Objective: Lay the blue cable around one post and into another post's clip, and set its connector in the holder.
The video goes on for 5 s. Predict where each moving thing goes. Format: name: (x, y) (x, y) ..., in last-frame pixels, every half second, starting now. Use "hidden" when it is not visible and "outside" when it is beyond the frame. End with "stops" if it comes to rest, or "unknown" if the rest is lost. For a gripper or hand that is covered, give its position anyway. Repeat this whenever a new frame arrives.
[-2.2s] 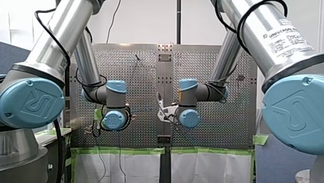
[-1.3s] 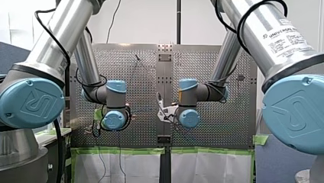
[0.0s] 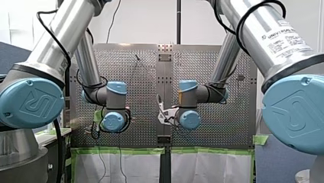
blue cable: (119, 143) (118, 144) (118, 144) (121, 142) (124, 140) (130, 132) (134, 121) (134, 114) (131, 109) (131, 108) (132, 106)
robot's left gripper: (127, 114) (127, 116) (127, 116) (127, 116) (130, 116) (133, 103) (135, 84) (132, 65) (125, 46) (122, 43) (125, 43)
robot's right gripper: (176, 111) (176, 113) (176, 113) (176, 113) (176, 105) (174, 83) (176, 62) (176, 46) (175, 45) (174, 48) (175, 44)

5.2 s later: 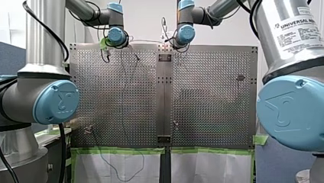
blue cable: (132, 105) (126, 107) (122, 110) (120, 112) (122, 113) (128, 109) (131, 102) (130, 98) (135, 99) (139, 100) (140, 101)
robot's left gripper: (125, 42) (125, 47) (128, 63) (128, 68) stops
robot's right gripper: (176, 44) (177, 42) (178, 39) (181, 52) (187, 61) (195, 72) (200, 93) (208, 116) (218, 137) (226, 158) (228, 165)

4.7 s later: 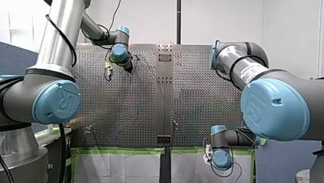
robot's right gripper: (227, 161) (228, 170) (228, 181) (224, 160) (222, 143) (220, 128) (219, 115) stops

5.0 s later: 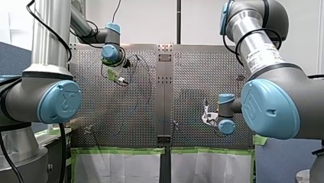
robot's left gripper: (127, 65) (121, 66) (115, 51) (120, 48) (124, 41) (123, 32) (123, 28) (124, 31) stops

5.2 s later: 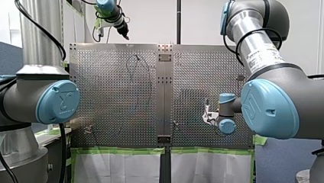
robot's left gripper: (126, 33) (126, 33) (125, 37) (125, 37) (125, 37) (125, 37) (125, 37) (126, 37) (136, 36) (145, 56) (154, 76)

